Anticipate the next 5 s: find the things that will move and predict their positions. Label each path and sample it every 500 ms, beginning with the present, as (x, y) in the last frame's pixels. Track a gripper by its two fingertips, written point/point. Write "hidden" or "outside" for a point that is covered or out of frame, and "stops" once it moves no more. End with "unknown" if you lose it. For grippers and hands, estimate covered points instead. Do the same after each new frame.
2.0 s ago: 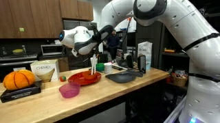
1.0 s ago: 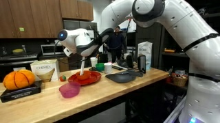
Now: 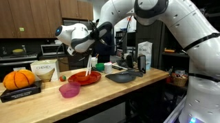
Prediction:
white plastic utensils: (89, 65) (87, 66) (83, 66) (81, 67) (87, 68) (90, 67) (85, 67) (84, 67) (88, 67) (87, 67) (82, 67)
small orange bowl: (83, 76) (83, 76) (82, 76) (80, 77) (84, 78) (88, 76) (85, 76) (85, 76) (87, 76) (86, 76) (83, 76)
gripper: (92, 55)/(93, 55) (90, 53)/(91, 53) (84, 54)/(85, 54) (82, 57)/(83, 57) (90, 60)/(90, 60) (93, 57)/(94, 57) (88, 56)/(89, 56) (84, 58)/(85, 58) (90, 59)/(91, 58) (87, 56)/(88, 56) (79, 55)/(80, 55)

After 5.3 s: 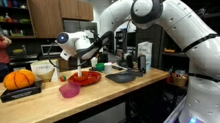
white plastic utensils: (79, 67) (88, 67) (86, 67) (84, 67) (83, 67) (86, 67) (82, 67) (80, 67) (86, 67) (86, 67) (81, 66)
small orange bowl: (81, 76) (86, 76) (85, 75) (83, 75) (82, 76) (85, 75) (84, 75) (80, 77) (84, 76) (86, 76) (84, 75)
gripper: (78, 57)/(79, 56) (88, 57)/(89, 57) (87, 55)/(87, 55) (81, 55)/(82, 55) (85, 57)/(85, 57) (87, 53)/(88, 53) (82, 53)/(83, 53) (79, 60)/(80, 60) (88, 60)/(89, 60) (87, 55)/(88, 55) (80, 52)/(81, 52)

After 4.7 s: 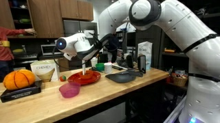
white plastic utensils: (84, 67) (78, 65) (81, 66) (84, 66) (81, 65) (78, 64) (80, 67) (85, 67) (84, 67) (81, 65) (82, 63)
small orange bowl: (86, 75) (82, 75) (84, 75) (85, 75) (84, 74) (81, 75) (81, 77) (81, 79) stops
gripper: (84, 53)/(85, 53) (77, 53)/(78, 53) (82, 53)/(83, 53) (84, 50)/(85, 50) (80, 50)/(81, 50) (78, 51)/(79, 51) (83, 53)/(84, 53) (88, 55)/(89, 55) (87, 55)/(88, 55) (84, 53)/(85, 53) (84, 51)/(85, 51)

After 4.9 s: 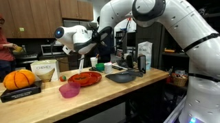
white plastic utensils: (81, 63) (83, 63) (84, 64) (85, 65) (85, 67) (85, 67) (85, 65) (84, 62) (83, 58) (81, 54) (83, 50)
gripper: (84, 52)/(85, 51) (85, 51)/(86, 51) (87, 52)/(88, 52) (88, 53)/(89, 53) (89, 57)/(90, 57) (89, 57)/(90, 57) (89, 55)/(89, 55) (88, 52)/(89, 52) (87, 47)/(88, 47) (84, 41)/(85, 41) (83, 36)/(84, 36)

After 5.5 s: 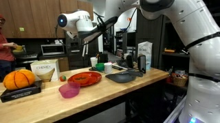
white plastic utensils: (86, 47) (90, 46) (93, 45) (92, 45) (91, 45) (88, 44) (88, 45) (93, 47) (96, 48) (96, 50) (96, 54)
gripper: (87, 32)/(88, 33) (92, 31)/(93, 31) (97, 31)/(98, 31) (99, 29)/(100, 29) (97, 30)/(98, 30) (91, 28)/(92, 28) (92, 30)/(93, 30) (97, 32)/(98, 32) (99, 30)/(100, 30) (98, 29)/(98, 29) (96, 30)/(97, 30)

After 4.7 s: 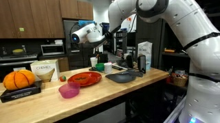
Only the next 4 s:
white plastic utensils: (96, 52) (95, 55) (95, 57) (94, 59) stops
gripper: (97, 30)/(98, 30) (96, 30)/(96, 30) (95, 33)/(96, 33) (96, 37)/(97, 37) (96, 37)/(97, 37) (95, 35)/(96, 35) (96, 37)/(96, 37) (96, 39)/(96, 39) (96, 41)/(97, 41)

